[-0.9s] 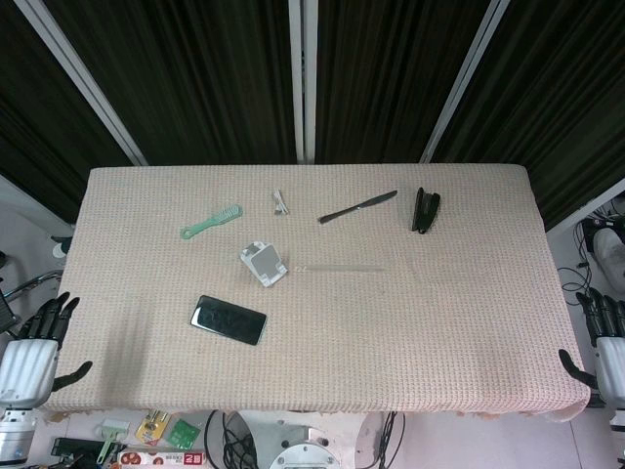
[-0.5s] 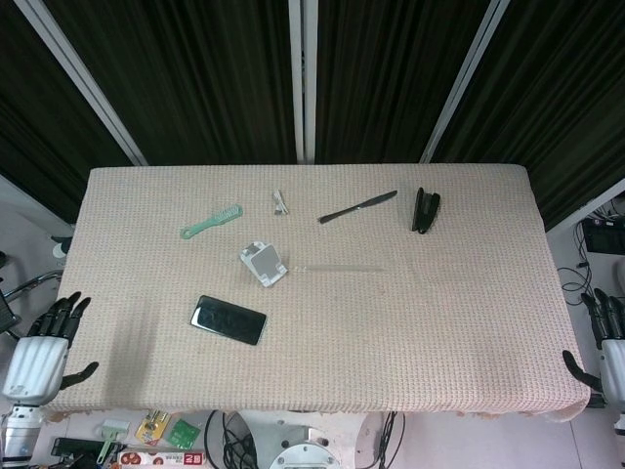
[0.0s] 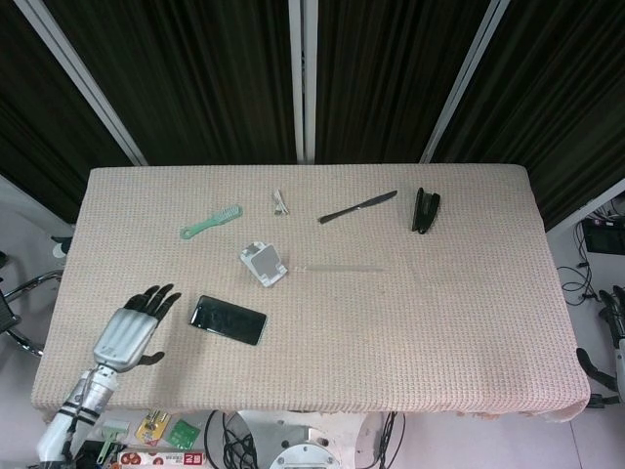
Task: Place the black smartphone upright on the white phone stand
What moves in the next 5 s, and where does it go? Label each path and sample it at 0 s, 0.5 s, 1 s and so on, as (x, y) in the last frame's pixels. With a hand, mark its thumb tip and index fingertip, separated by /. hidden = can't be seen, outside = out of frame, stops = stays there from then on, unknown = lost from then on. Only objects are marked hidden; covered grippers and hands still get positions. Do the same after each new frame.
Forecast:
black smartphone: (228, 320) (228, 320) (228, 320) (228, 321) (227, 321) (223, 315) (209, 287) (212, 259) (237, 251) (259, 249) (259, 251)
left robot hand: (163, 354)/(180, 294) (195, 344)/(215, 292) (215, 338)/(236, 292) (216, 337)/(235, 297) (213, 337)/(232, 299) (209, 332)/(228, 294) (198, 302)/(218, 267) (208, 278)/(232, 246) (238, 274)/(266, 245) (259, 273)/(290, 245) (257, 273)/(290, 247)
right robot hand: (579, 350)/(600, 312) (584, 353)/(600, 313) (587, 355)/(599, 314) (585, 354)/(599, 313) (583, 354)/(599, 313) (585, 355)/(599, 314) (594, 355)/(599, 314) (596, 354)/(600, 315) (599, 356)/(599, 315) (601, 358)/(599, 315) (596, 361)/(600, 315)

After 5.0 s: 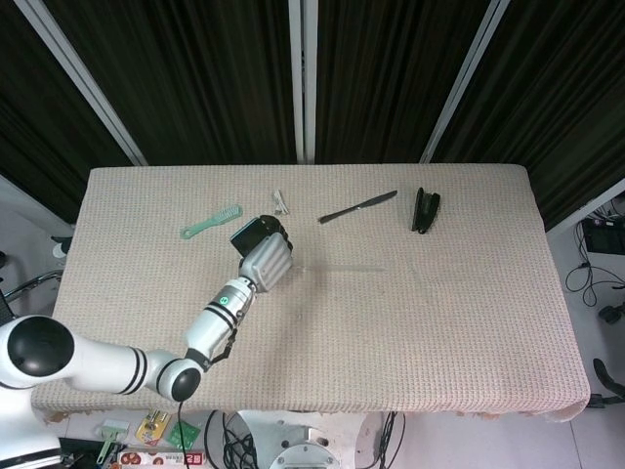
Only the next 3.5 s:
left robot hand: (257, 273)/(290, 247) (256, 274)/(289, 249) (256, 274)/(289, 250) (257, 275)/(291, 252) (257, 278)/(301, 251) (255, 279)/(300, 250) (228, 290)/(259, 258) (148, 310)/(148, 243)
right robot hand: (596, 361)/(600, 315) (601, 358)/(600, 315) (605, 358)/(599, 315) (604, 359)/(599, 315) (605, 359)/(599, 315) (608, 359)/(600, 315) (600, 357)/(599, 315) (587, 361)/(600, 315)

